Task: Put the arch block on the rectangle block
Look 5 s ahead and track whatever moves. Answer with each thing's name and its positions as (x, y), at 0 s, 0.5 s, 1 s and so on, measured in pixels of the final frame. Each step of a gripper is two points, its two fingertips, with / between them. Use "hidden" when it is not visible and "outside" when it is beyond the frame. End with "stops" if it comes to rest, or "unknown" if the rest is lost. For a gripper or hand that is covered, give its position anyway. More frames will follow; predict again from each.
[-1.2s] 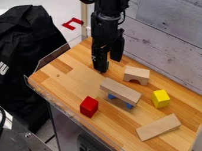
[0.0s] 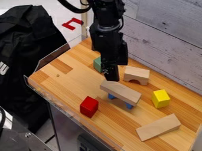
wooden arch block: (137, 75) (137, 75) (137, 75) (137, 75) (137, 75) (137, 75) (137, 75) (137, 74) (128, 61) (102, 38) (97, 51)
black robot gripper: (113, 80)/(122, 64) (123, 80)/(131, 64) (127, 79)/(134, 63) (130, 78)/(135, 62) (132, 79)/(136, 63) (134, 81)/(137, 65) (136, 82)/(138, 67) (135, 81)/(137, 67) (125, 67)/(128, 55) (97, 44)/(103, 32) (91, 57)/(99, 46)

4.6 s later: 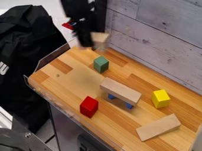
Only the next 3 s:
wooden arch block: (93, 40) (99, 54) (104, 65) (113, 73) (117, 79) (120, 83) (121, 84)
black robot gripper: (87, 46)/(94, 35) (92, 59)/(100, 48) (99, 70)/(107, 59) (108, 77)/(115, 67) (112, 83)/(120, 72) (114, 88)/(123, 76) (115, 90)/(125, 77)

